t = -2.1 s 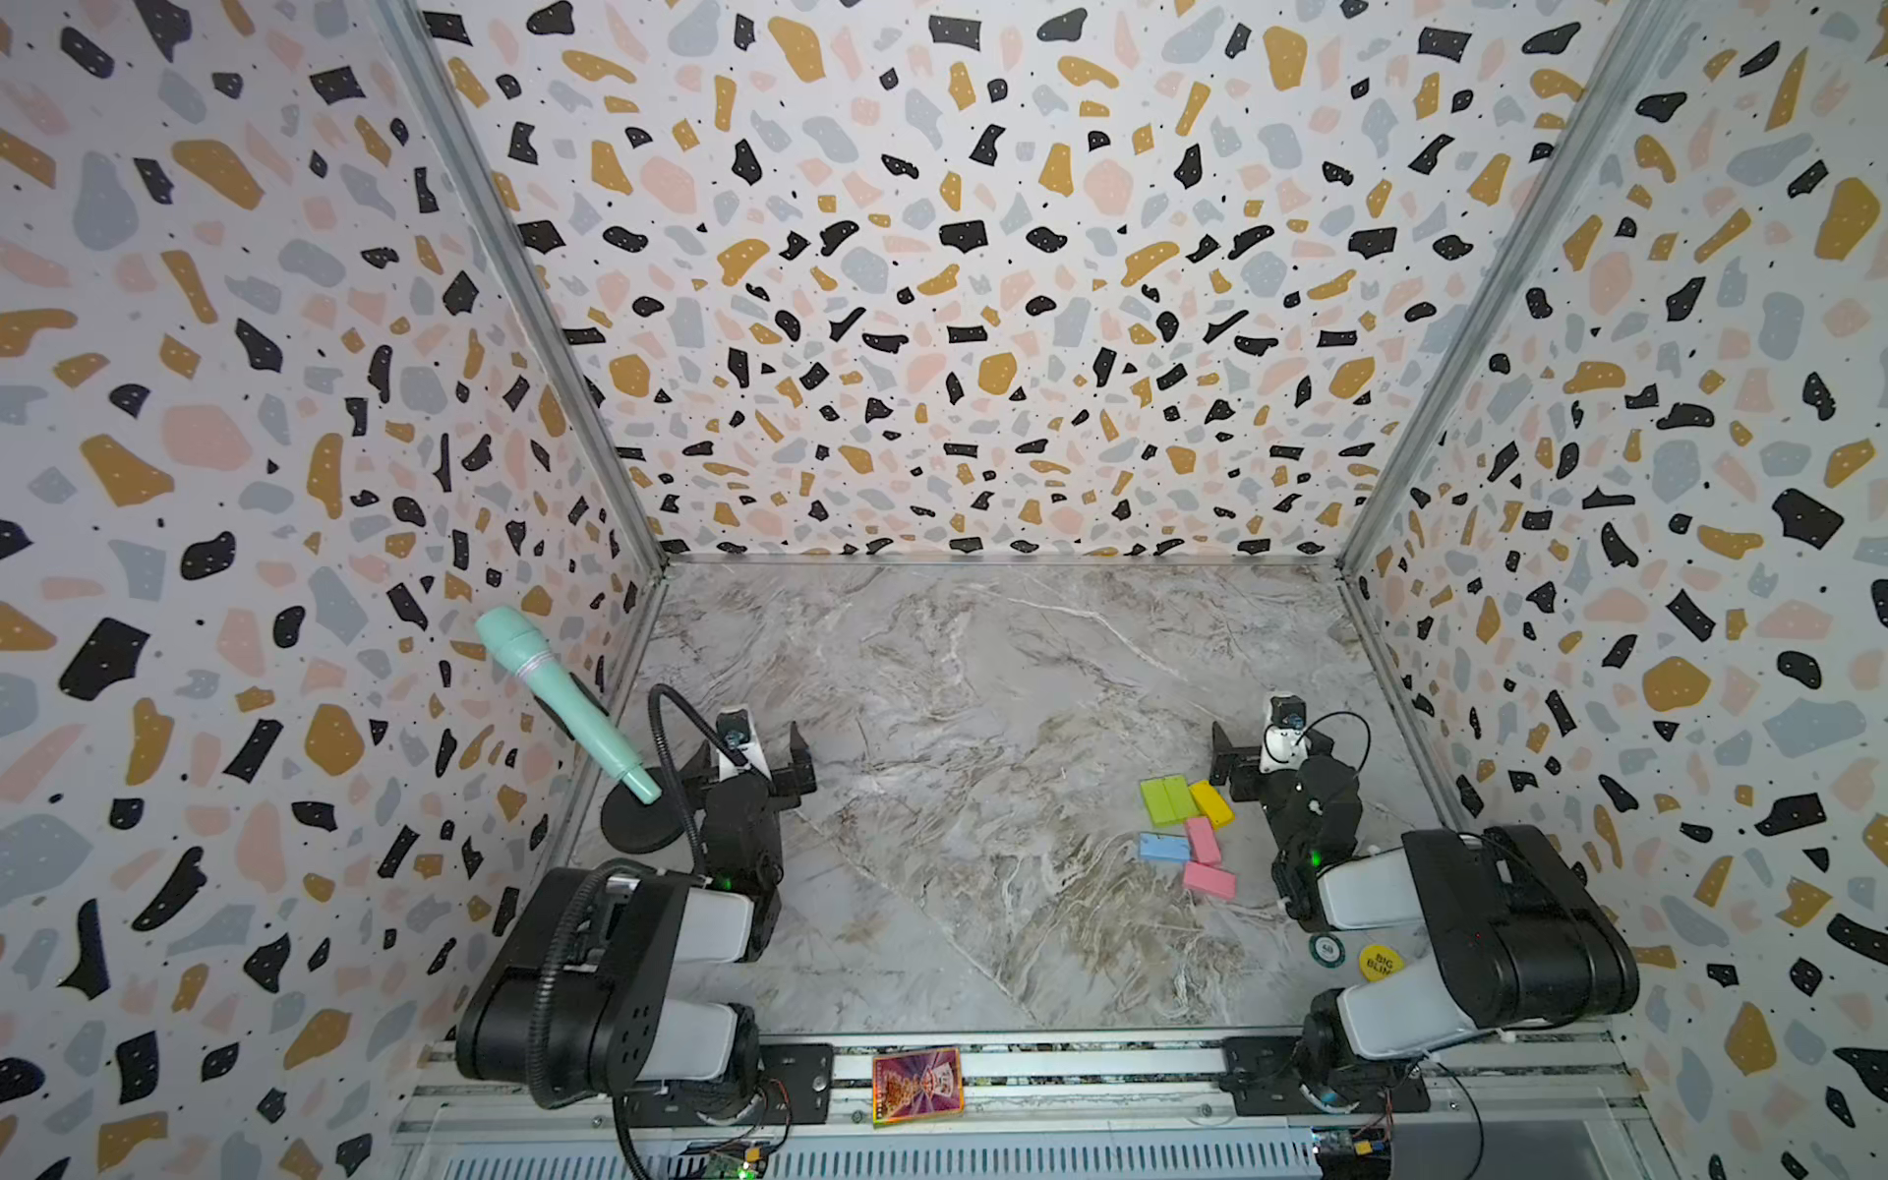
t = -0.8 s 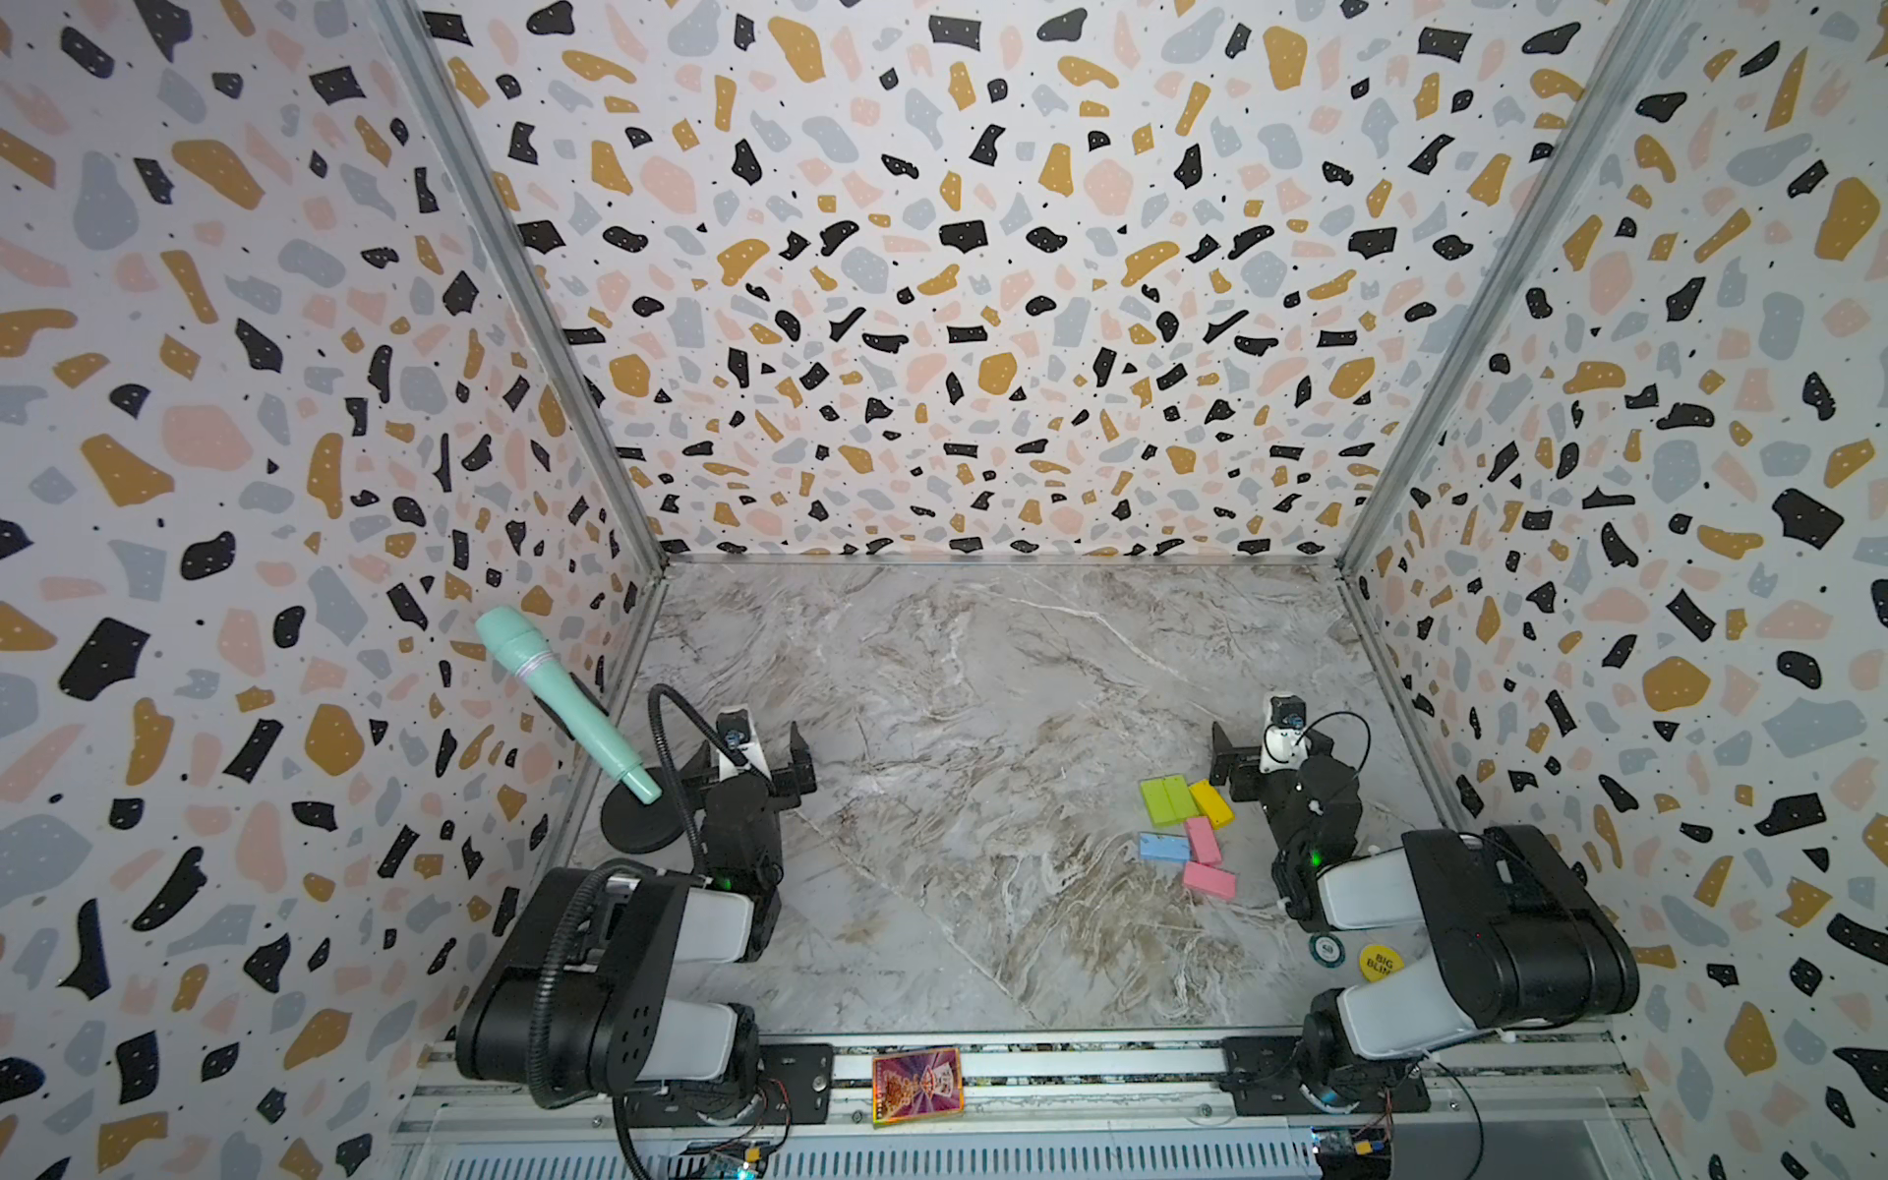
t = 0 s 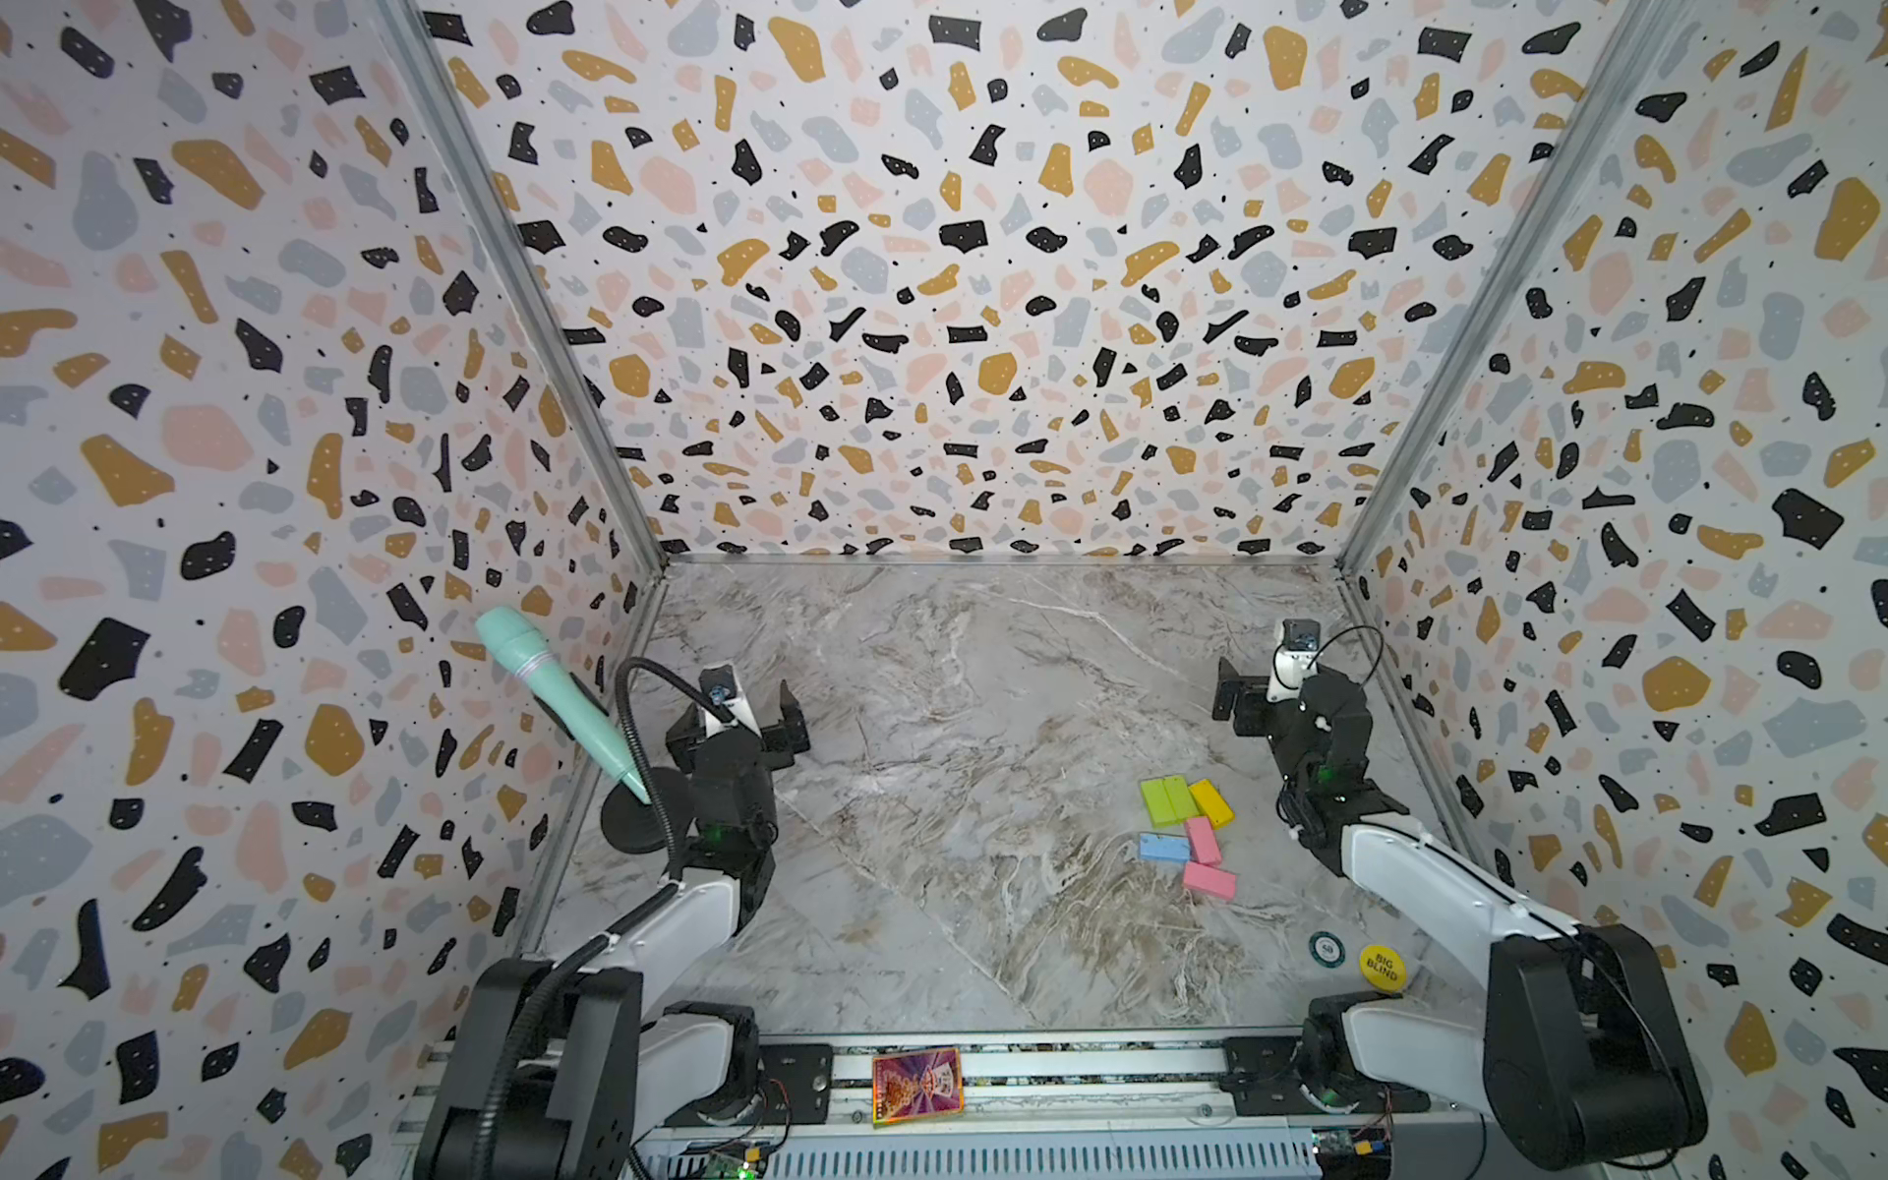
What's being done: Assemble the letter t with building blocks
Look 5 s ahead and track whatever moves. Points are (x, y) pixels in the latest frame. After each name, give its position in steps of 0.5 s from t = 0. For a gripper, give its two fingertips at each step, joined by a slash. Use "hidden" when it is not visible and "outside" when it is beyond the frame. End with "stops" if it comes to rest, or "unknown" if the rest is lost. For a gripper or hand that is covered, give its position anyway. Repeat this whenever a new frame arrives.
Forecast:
lime green block: (1156, 799) (1156, 799) (1156, 799) hidden hidden hidden (1153, 796) hidden hidden (1044, 711) (1032, 726)
left gripper: (699, 684)/(785, 681) (726, 652)/(814, 649) (752, 664)/(844, 664) (792, 676)/(878, 686) (844, 716)/(923, 735) (876, 764)/(941, 799) (886, 781)/(943, 824) (888, 779)/(941, 823) (882, 771)/(937, 813) (871, 762)/(930, 800) (870, 761)/(929, 796)
right gripper: (1221, 658)/(1301, 658) (1148, 708)/(1218, 702) (1139, 776)/(1201, 767) (1139, 803)/(1183, 796) (1139, 806)/(1173, 800) (1142, 805)/(1168, 799) (1139, 800)/(1166, 795) (1106, 750)/(1132, 744) (1063, 721)/(1090, 716) (1032, 709)/(1058, 706) (1017, 723)/(1043, 723)

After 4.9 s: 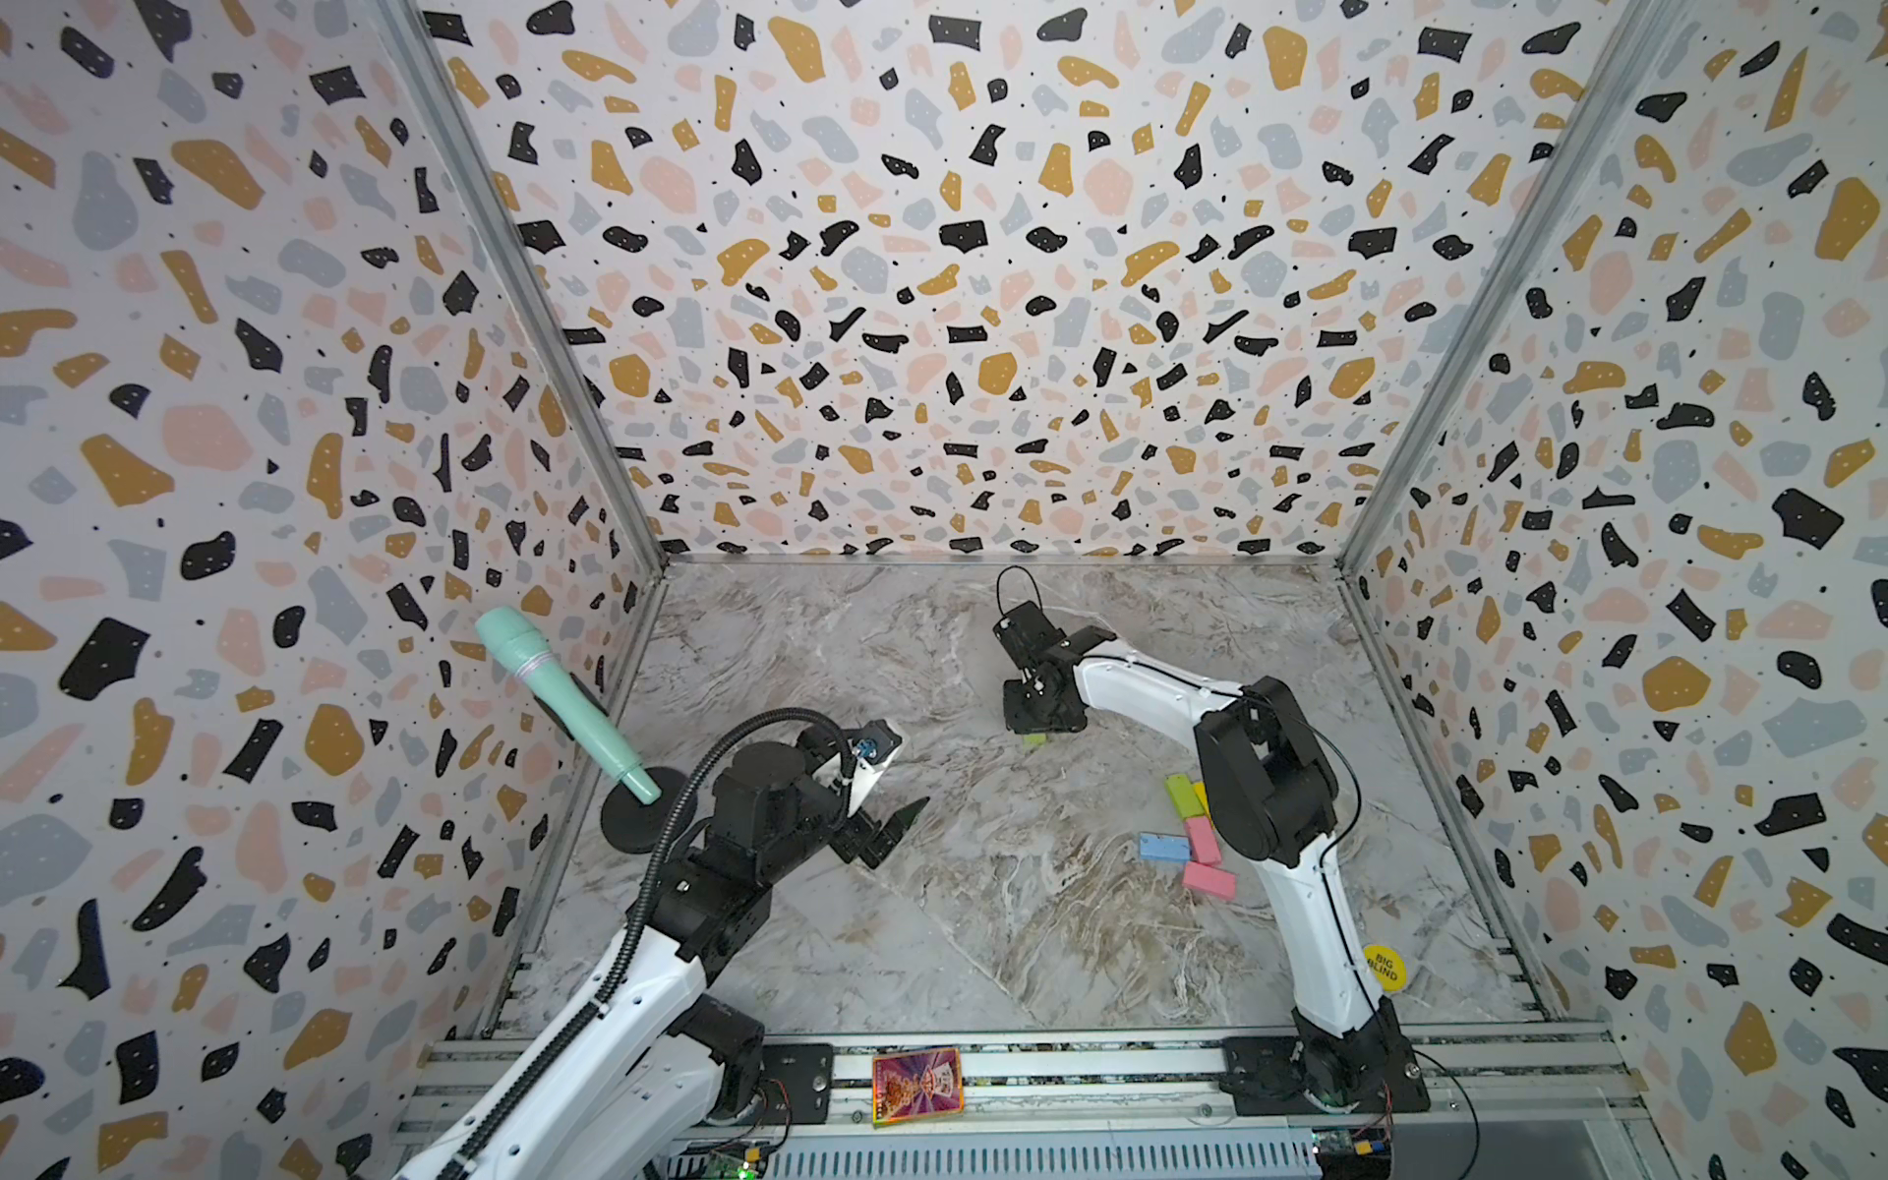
right gripper: (1018, 723)/(1044, 723) (1012, 723)/(1038, 723) (1008, 723)/(1039, 723) (1001, 720)/(1046, 723) (1012, 726)/(1050, 729) (1009, 726)/(1047, 729) (1006, 726)/(1045, 729) (1011, 728)/(1049, 731) (1065, 740)/(1103, 737) (1160, 778)/(1201, 772) (1165, 794)/(1203, 785)

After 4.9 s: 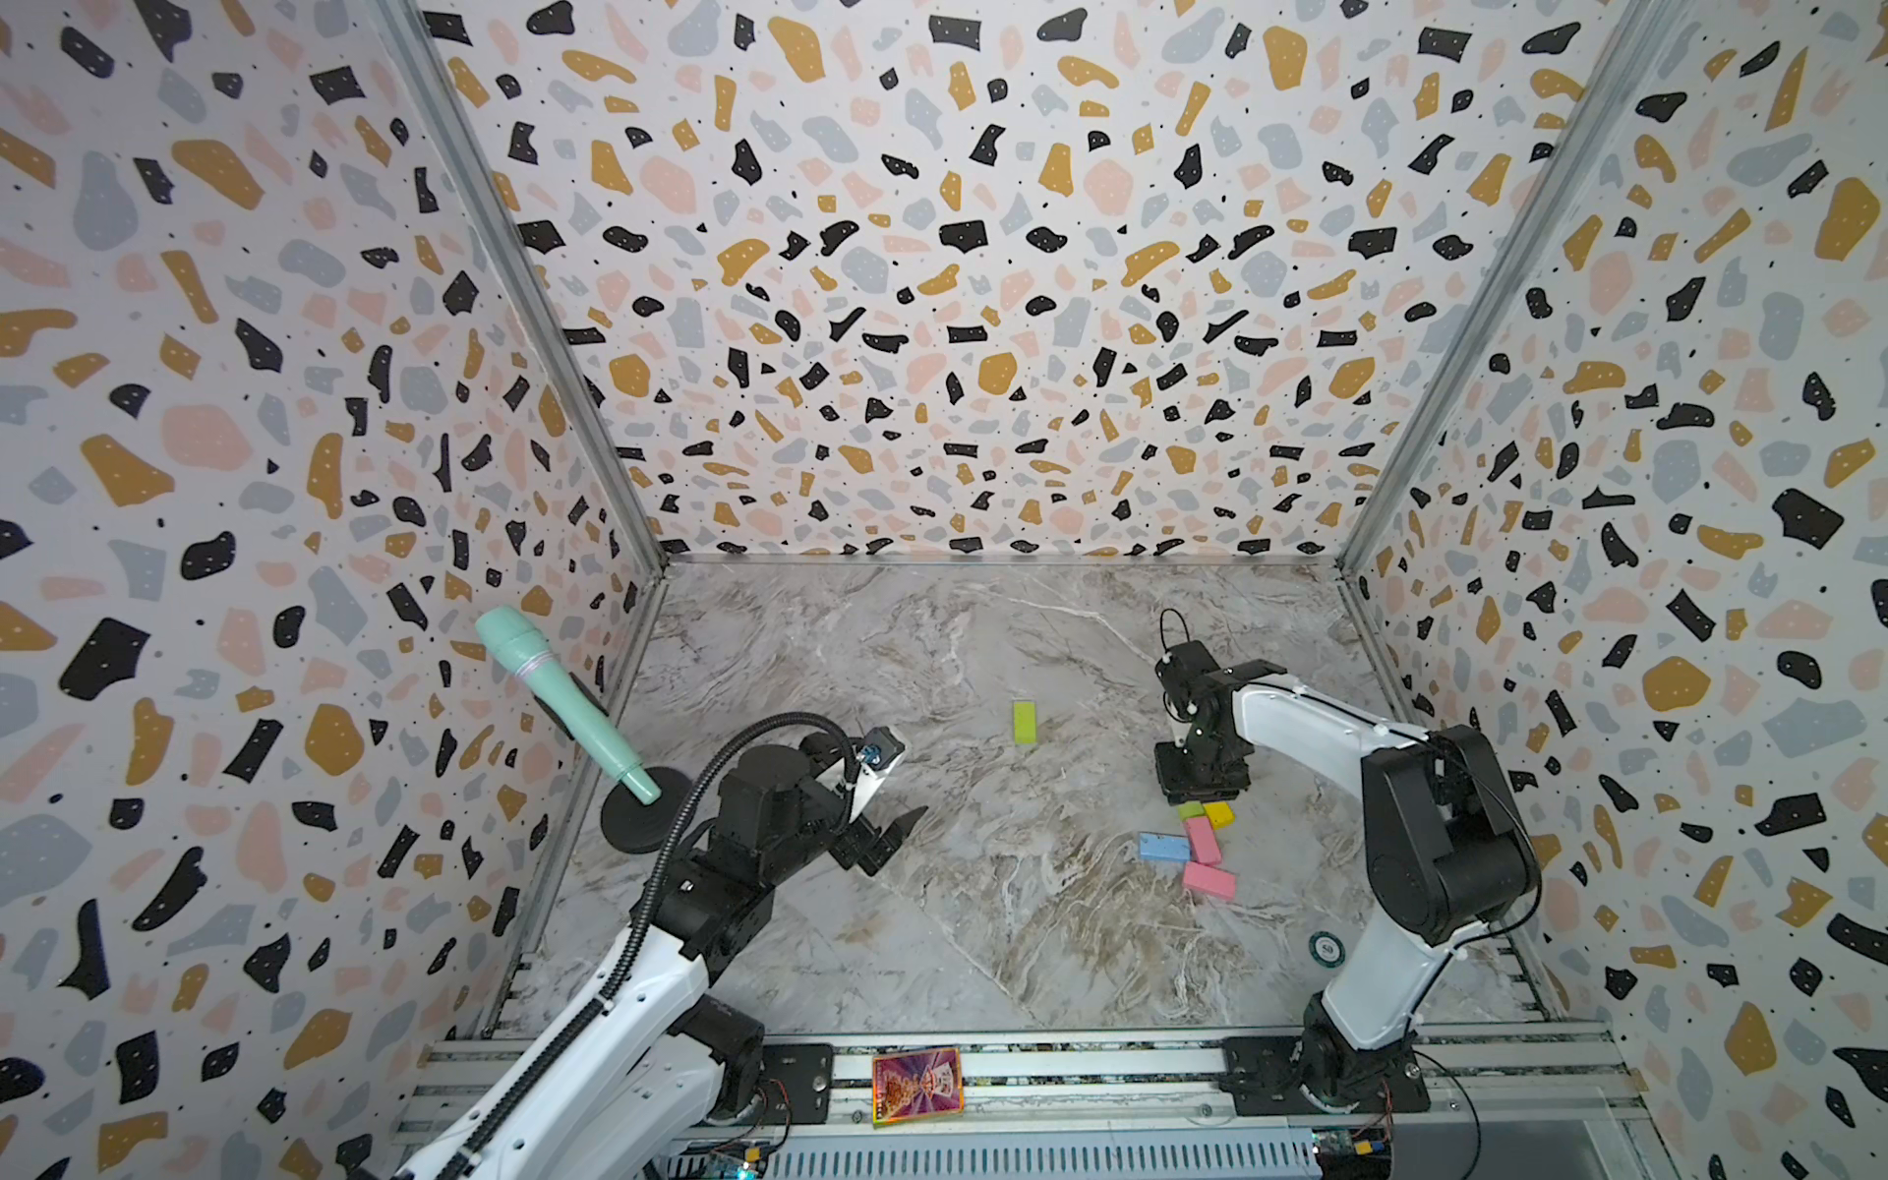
lime green block: (1183, 796) (1183, 796) (1171, 792) (1096, 713) (1014, 670) (982, 687) hidden hidden hidden hidden hidden
right gripper: (1165, 794)/(1204, 785) (1165, 796)/(1198, 788) (1156, 794)/(1184, 785) (1085, 721)/(1108, 705) (1010, 683)/(1023, 660) (979, 712)/(984, 686) (982, 734)/(985, 711) (989, 741)/(992, 717) stops

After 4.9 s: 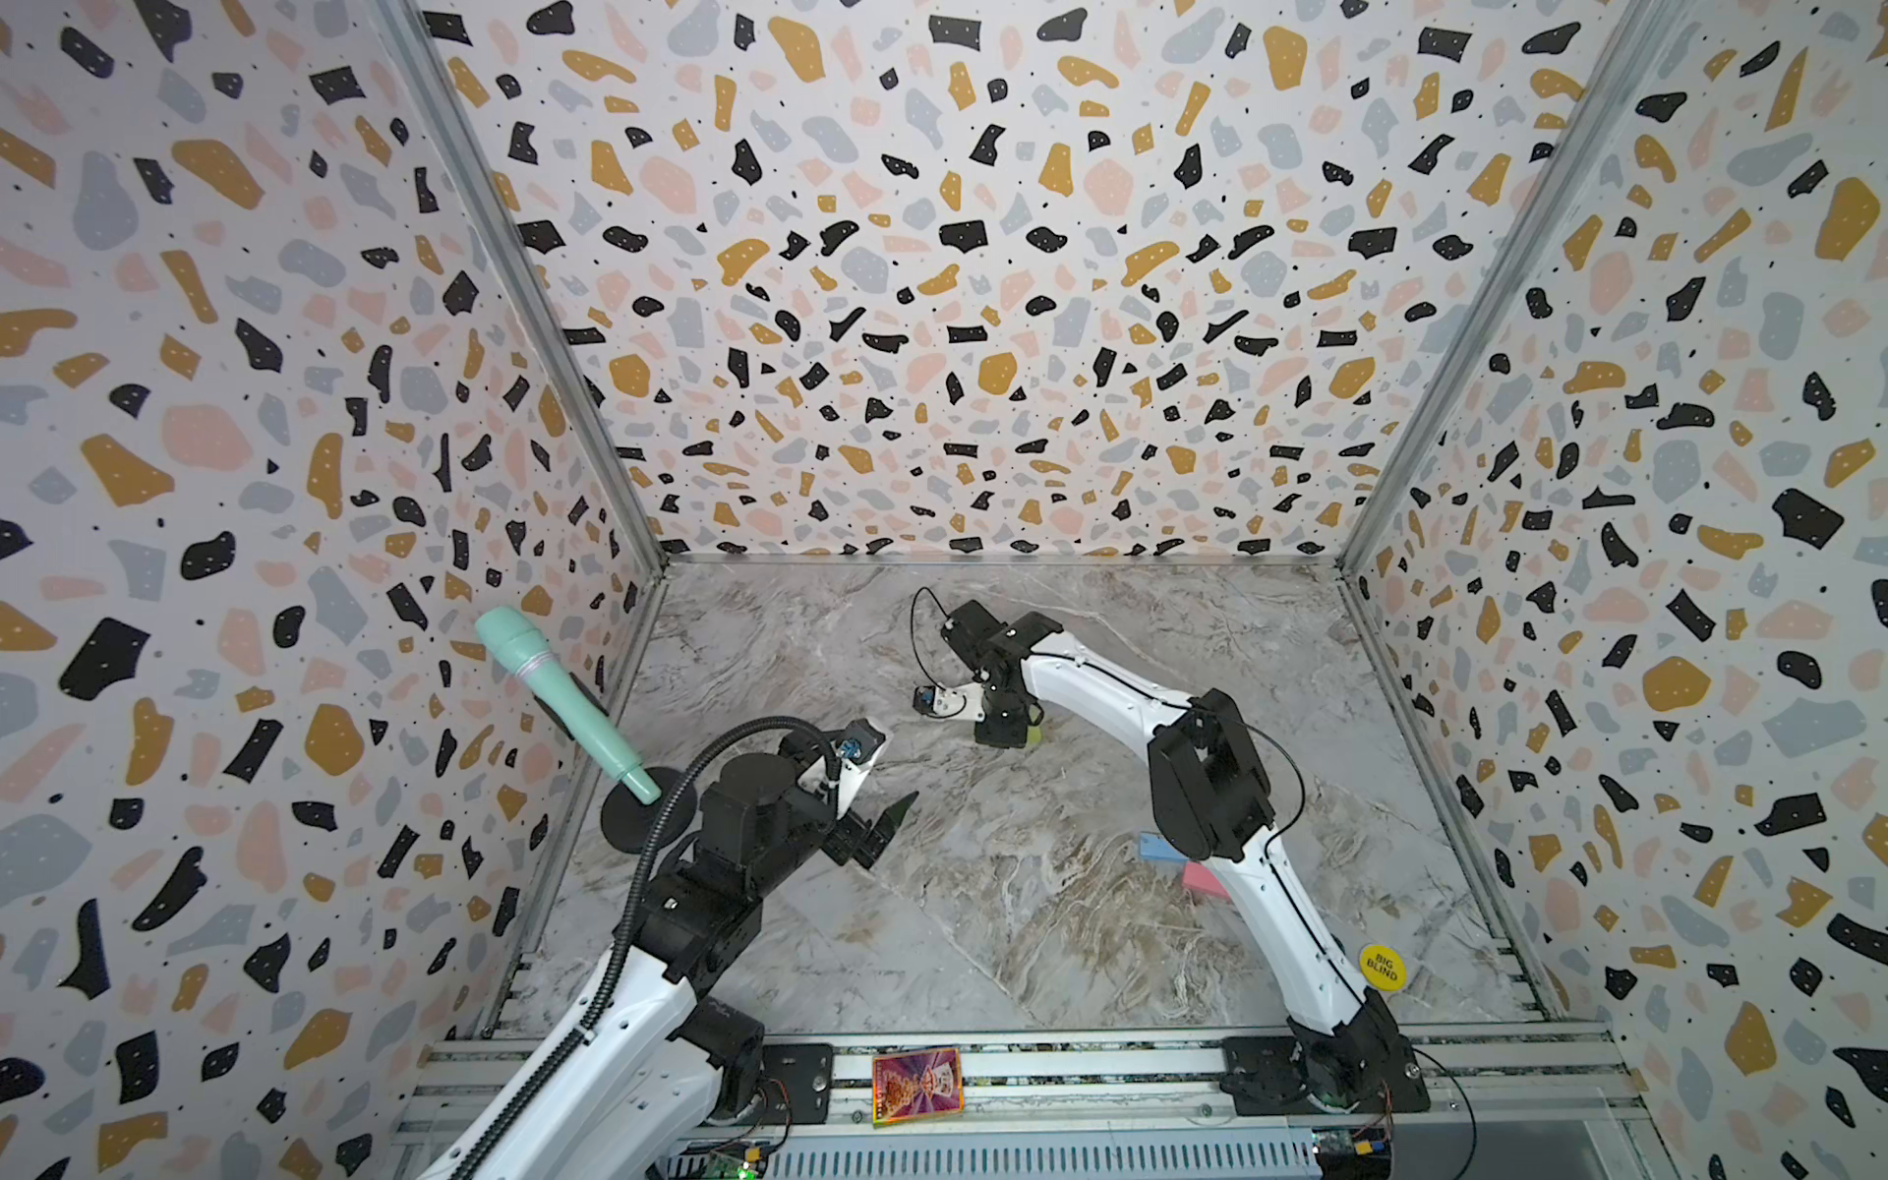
right gripper: (994, 743)/(994, 720) (994, 743)/(994, 720) (994, 743)/(994, 717) (988, 743)/(991, 711) (1041, 699)/(1056, 678) (1046, 720)/(1058, 706) (1044, 727)/(1056, 717) (1037, 726)/(1049, 717) (1043, 726)/(1056, 717) (1097, 729)/(1115, 717) (1192, 805)/(1227, 796)

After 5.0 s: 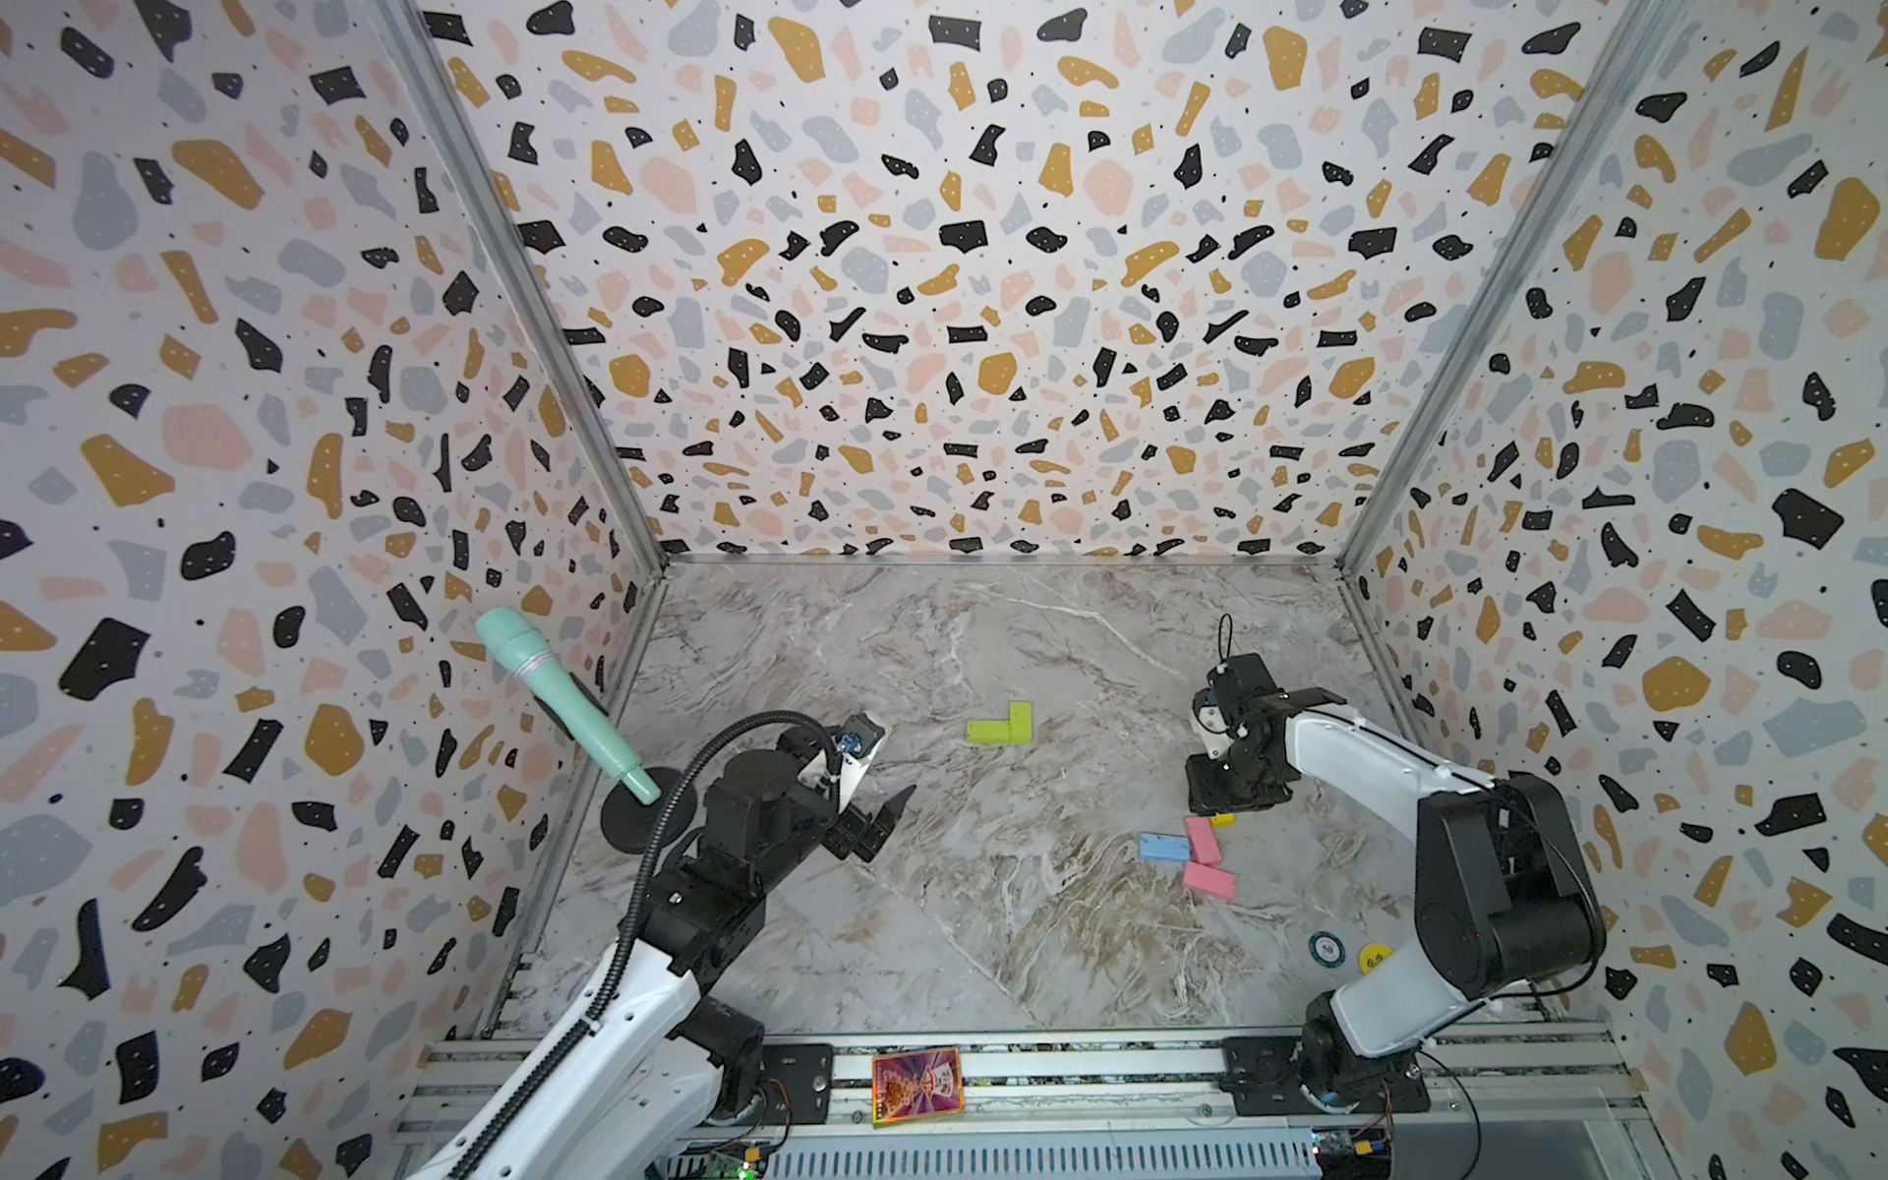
yellow block: (1212, 802) (1212, 802) (1203, 795) (1123, 739) (1084, 721) (1073, 722) (1066, 732) stops
right gripper: (1192, 805)/(1227, 796) (1199, 805)/(1230, 796) (1191, 796)/(1218, 787) (1118, 751)/(1135, 730) (1089, 736)/(1091, 710) (1079, 735)/(1079, 710) (1072, 743)/(1072, 720) stops

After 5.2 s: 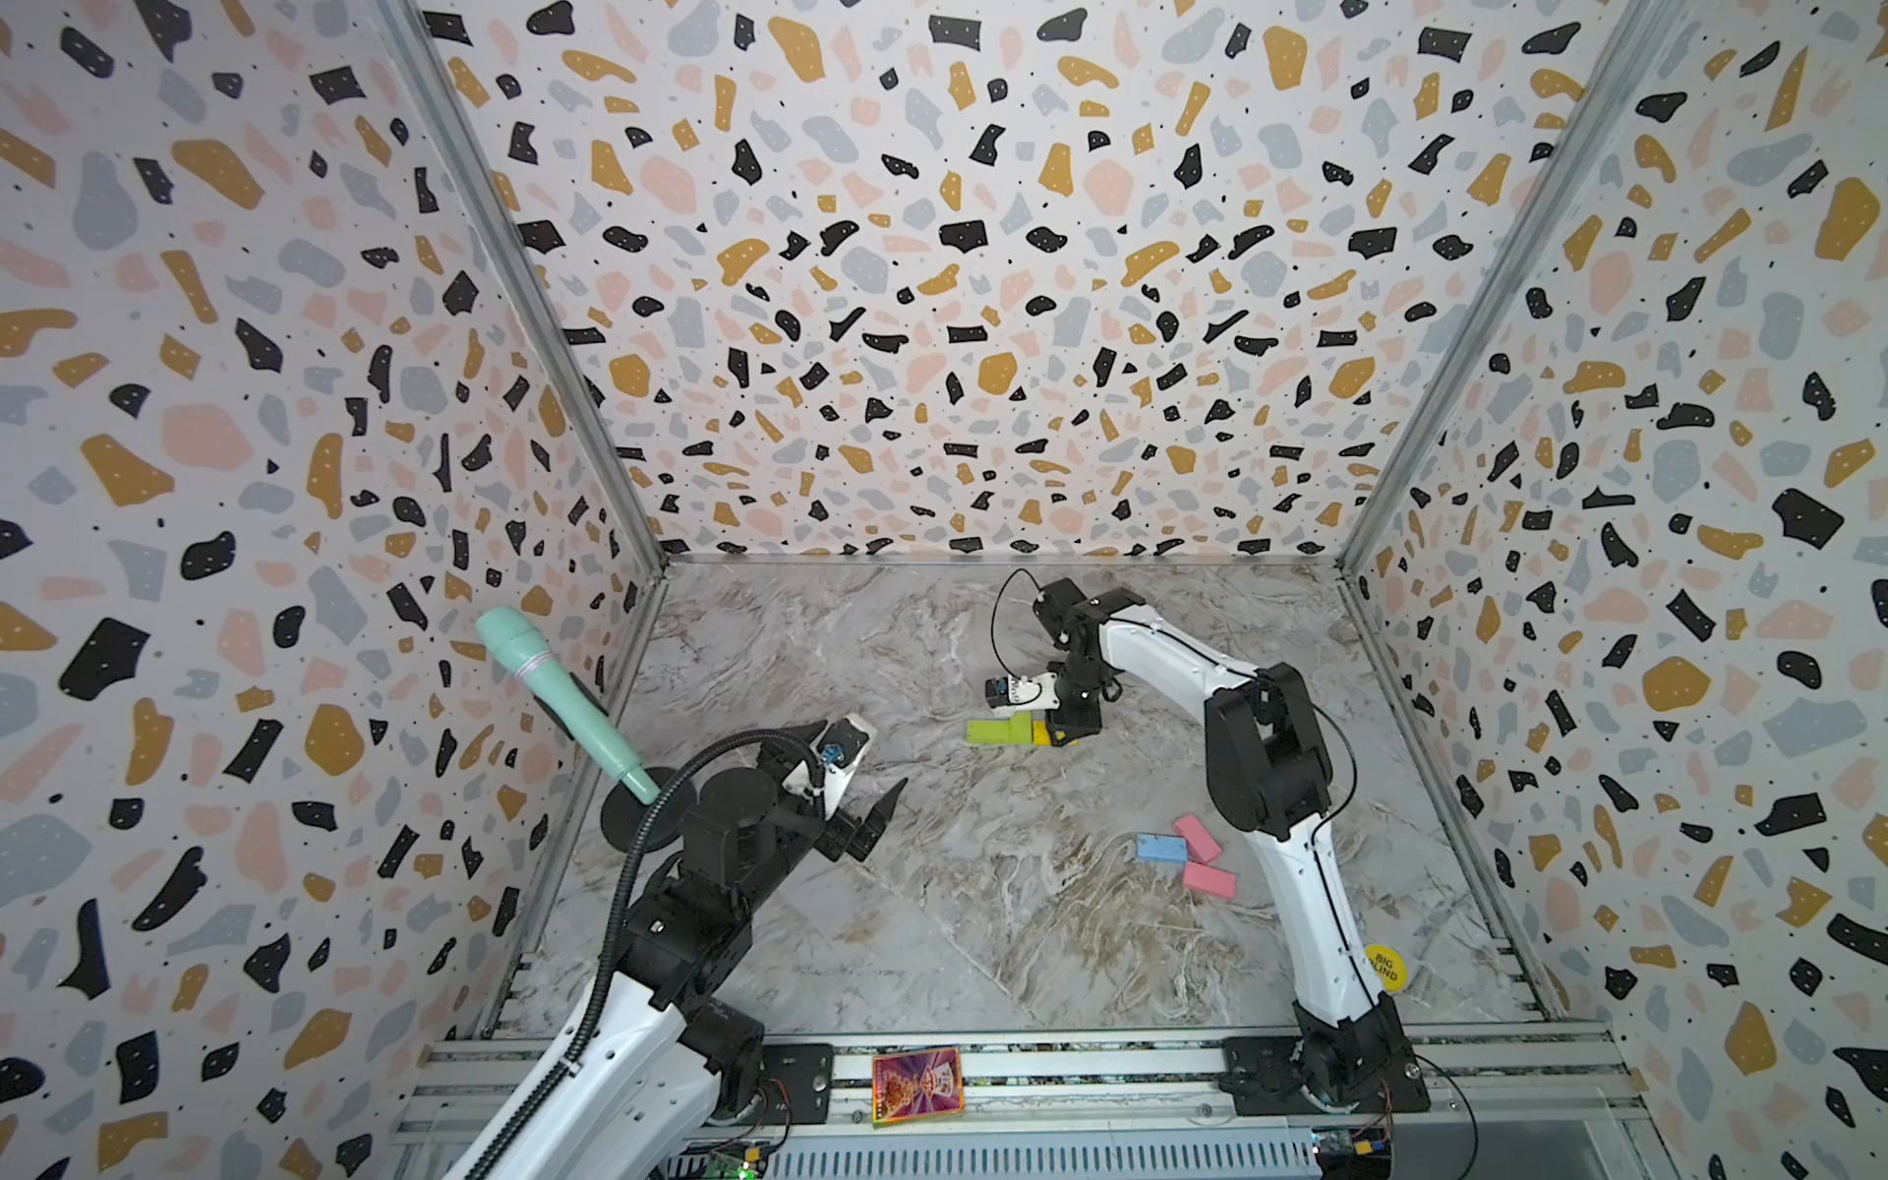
right gripper: (1059, 743)/(1059, 720) (1056, 743)/(1056, 720) (1056, 743)/(1056, 720) (1056, 744)/(1056, 719) (1055, 749)/(1055, 714) (1058, 752)/(1058, 709) (1080, 755)/(1085, 716) (1107, 760)/(1119, 729) (1135, 767)/(1154, 744) (1169, 805)/(1196, 785) (1183, 764)/(1207, 743)

